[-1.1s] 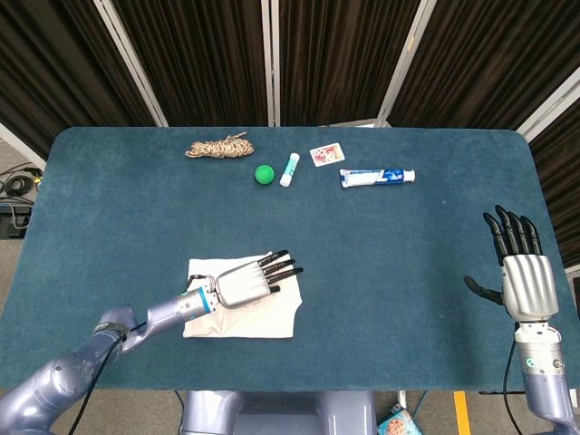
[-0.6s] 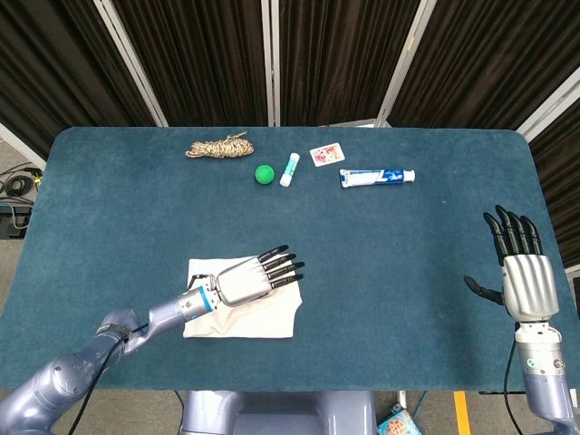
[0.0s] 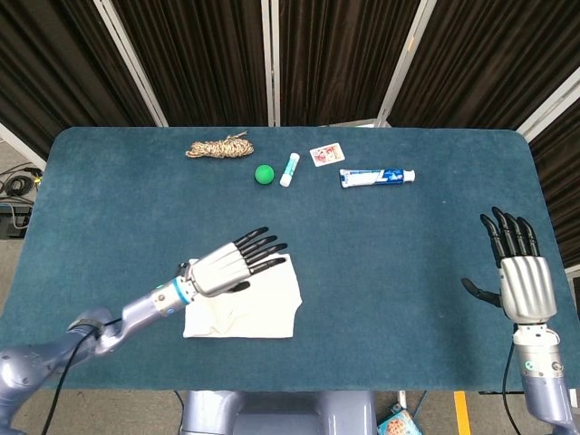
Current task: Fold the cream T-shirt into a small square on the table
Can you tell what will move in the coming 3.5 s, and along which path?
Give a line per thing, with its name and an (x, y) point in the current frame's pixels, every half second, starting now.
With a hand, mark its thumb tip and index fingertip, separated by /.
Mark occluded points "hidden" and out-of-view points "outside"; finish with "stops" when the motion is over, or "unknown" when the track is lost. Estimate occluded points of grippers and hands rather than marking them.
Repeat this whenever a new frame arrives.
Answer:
left robot hand: (249, 285)/(285, 260) (227, 298)/(245, 283) (234, 295)/(245, 286) (241, 298)/(254, 291) (253, 313)/(272, 307) (267, 331)/(293, 327) (283, 326)/(323, 318) (288, 310)/(326, 298)

